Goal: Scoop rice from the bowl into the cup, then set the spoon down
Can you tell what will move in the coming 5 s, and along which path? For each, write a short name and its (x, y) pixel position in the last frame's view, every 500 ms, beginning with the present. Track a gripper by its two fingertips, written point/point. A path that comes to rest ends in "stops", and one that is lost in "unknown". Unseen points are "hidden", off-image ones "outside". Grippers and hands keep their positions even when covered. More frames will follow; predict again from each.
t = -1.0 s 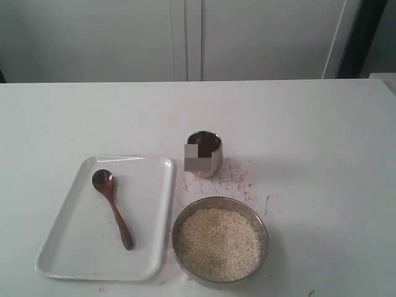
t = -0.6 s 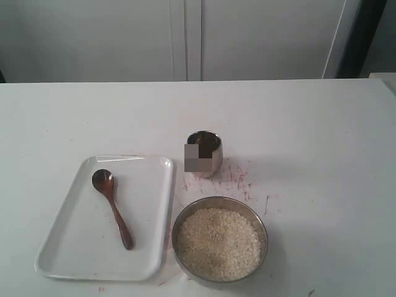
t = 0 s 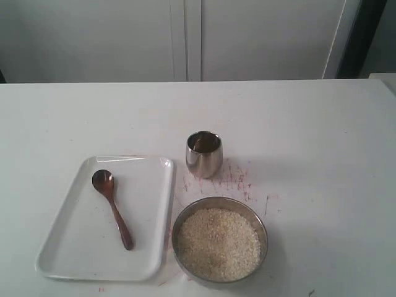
robot's right gripper: outside (362, 260)/(362, 260) (340, 282)/(340, 282) (337, 287)/(337, 287) (337, 286)/(337, 286) (377, 225)/(377, 225) outside stops

